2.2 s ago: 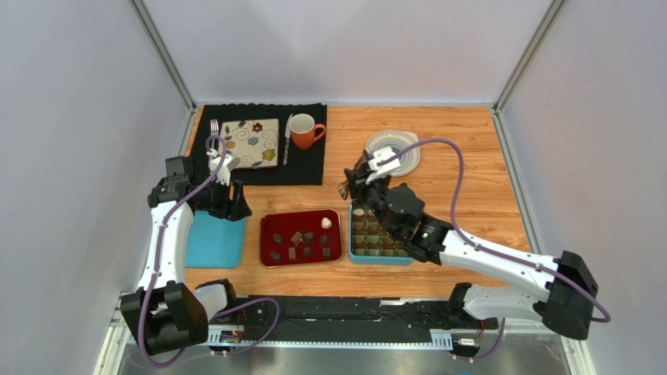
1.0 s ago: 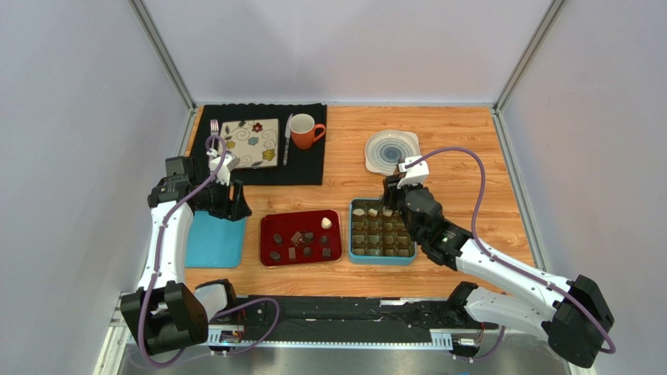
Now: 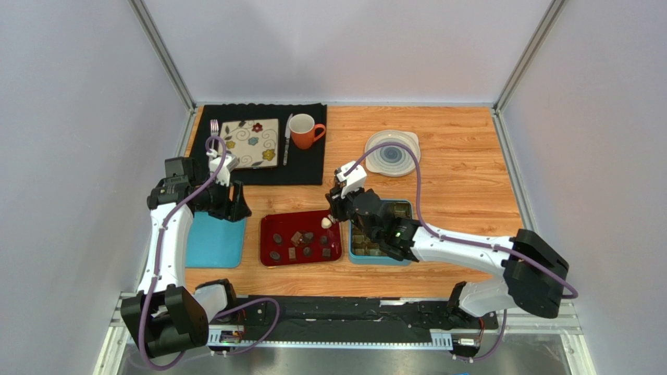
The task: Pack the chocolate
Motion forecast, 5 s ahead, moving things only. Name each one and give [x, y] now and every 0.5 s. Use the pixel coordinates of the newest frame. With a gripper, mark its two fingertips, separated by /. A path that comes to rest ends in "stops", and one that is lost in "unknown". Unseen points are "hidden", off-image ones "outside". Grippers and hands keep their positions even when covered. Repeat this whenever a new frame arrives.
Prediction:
white chocolate: [326, 223] [326, 223] [326, 223] [332, 214] [361, 189] [396, 205] [401, 211] [401, 211] hidden [401, 211] [401, 211]
metal tongs: [338, 202] [328, 203] [327, 204] [336, 196] [373, 173] [406, 186] [410, 190] [397, 186] [326, 196] [283, 209] [277, 214]
robot's right gripper: [327, 195]/[334, 191] [315, 197]/[327, 191] [315, 200]/[326, 194] [319, 194]/[325, 191] [379, 163]/[386, 161] [401, 181]/[409, 180] [403, 181]/[416, 180] [387, 182]/[393, 180] [306, 193]/[311, 189] [271, 209]/[278, 203] [264, 216]/[273, 207]

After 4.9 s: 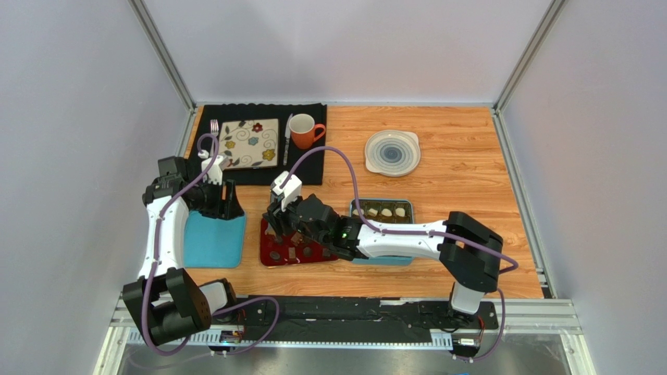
dark oval chocolate: [277, 239] [277, 239] [279, 235] [298, 217] [353, 206] [359, 219] [359, 224] hidden hidden hidden hidden
metal tongs: [277, 214] [276, 217] [279, 215] [303, 199] [362, 187] [365, 198] [362, 200] [342, 197] [310, 207] [294, 214] [293, 217]
robot's right gripper: [264, 214]/[273, 205] [264, 217]/[273, 208] [267, 216]/[272, 211] [303, 179]/[309, 175] [354, 185]/[360, 182] [356, 193]/[363, 189] [354, 193]/[364, 189] [338, 189]/[344, 185] [297, 212]/[303, 207] [281, 215]/[292, 205] [280, 216]/[291, 206]

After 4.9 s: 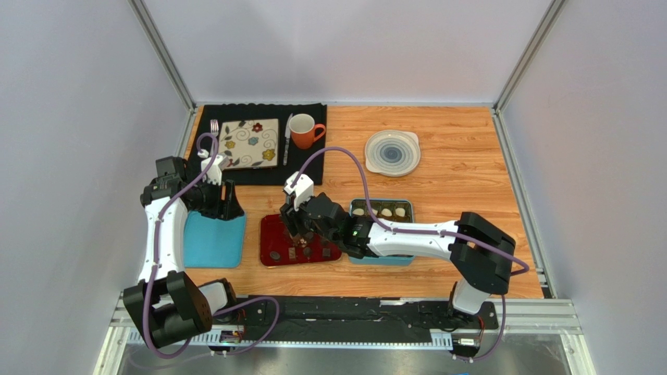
brown square chocolate: [297, 237] [297, 237] [301, 220] [333, 205] [370, 217] [373, 223] [373, 224] hidden hidden hidden hidden
metal tongs: [293, 217] [293, 218] [303, 202] [343, 186] [380, 195] [381, 199] [371, 196] [339, 205] [318, 209] [314, 213] [312, 216]
robot's right gripper: [280, 216]/[291, 206] [281, 218]/[290, 209] [286, 207]/[293, 201] [347, 172]/[355, 169] [373, 190]/[381, 187] [371, 193]/[385, 189] [363, 194]/[374, 189] [324, 203]/[334, 197] [305, 206]/[315, 199] [302, 210]/[312, 203] [299, 215]/[309, 208]

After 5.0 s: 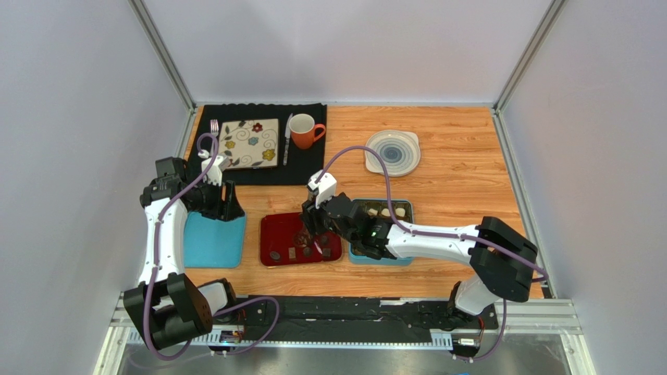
dark square chocolate: [308, 236] [316, 232] [356, 208] [383, 217] [388, 223] [388, 224] hidden hidden hidden hidden hidden
dark round chocolate: [324, 240] [324, 240] [324, 240] [324, 240] [324, 240] [324, 240] [324, 240] [324, 240] [324, 240] [324, 240] [334, 213]
metal tongs: [312, 216] [321, 211] [372, 190] [396, 199] [399, 202] [378, 198] [347, 207] [330, 213] [326, 217] [326, 219] [342, 194]
robot's right gripper: [299, 215]/[309, 208] [305, 208]/[312, 204] [361, 178]/[369, 175] [389, 197]/[398, 195] [389, 198]/[402, 195] [368, 196]/[378, 192] [333, 206]/[341, 200] [317, 213]/[327, 206] [313, 216]/[324, 209] [316, 217]/[323, 212] [327, 191]/[334, 187]

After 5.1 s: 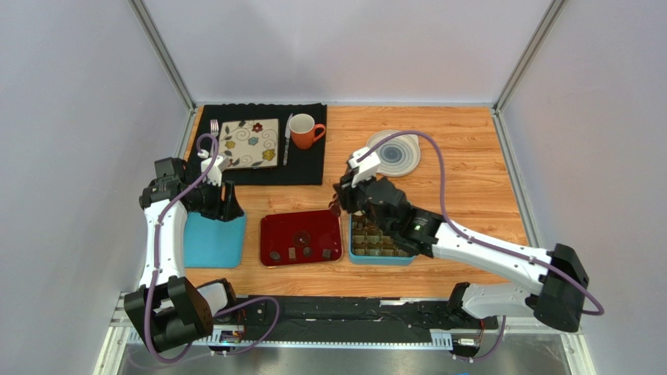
dark round chocolate: [336, 208] [393, 216] [402, 222] [402, 224] hidden [402, 224] [402, 224] [402, 224] [402, 224] [402, 224] hidden
dark oval chocolate: [275, 255] [275, 255] [275, 255] [275, 255] [275, 255] [275, 255] [275, 255] [275, 255] [275, 255] [284, 244] [321, 215]
metal tongs: [345, 190] [407, 198] [414, 202] [405, 200] [350, 202] [293, 216] [273, 230] [271, 232] [271, 234] [282, 223] [329, 196]
robot's right gripper: [335, 185]/[342, 182] [405, 191]/[413, 190] [407, 196]/[418, 195] [400, 197]/[409, 195] [337, 200]/[344, 195] [272, 221]/[278, 215] [259, 233]/[266, 226] [258, 234]/[267, 224] [260, 235]/[269, 225] [264, 230]/[269, 225] [319, 190]/[325, 186]

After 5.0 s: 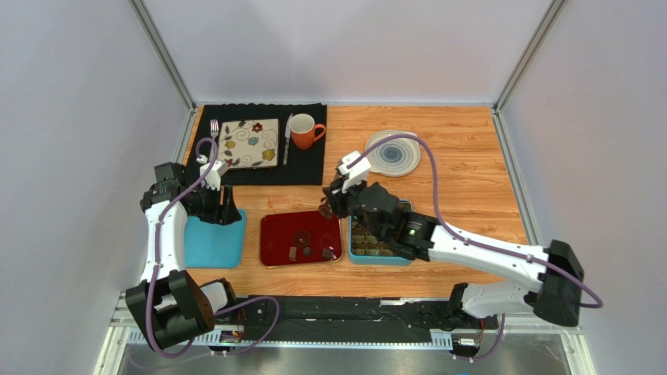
dark oval chocolate: [326, 211] [359, 228] [360, 235] [359, 238] [359, 239] [359, 239] hidden hidden hidden hidden hidden
metal tongs: [337, 193] [369, 206] [369, 212] [367, 215] [365, 209] [337, 210] [294, 228] [287, 232] stops
robot's right gripper: [324, 189]/[330, 186] [360, 204]/[366, 201] [360, 209]/[366, 206] [356, 211]/[365, 207] [354, 208]/[364, 203] [325, 208]/[331, 204] [281, 230]/[287, 225] [275, 234]/[285, 224] stops

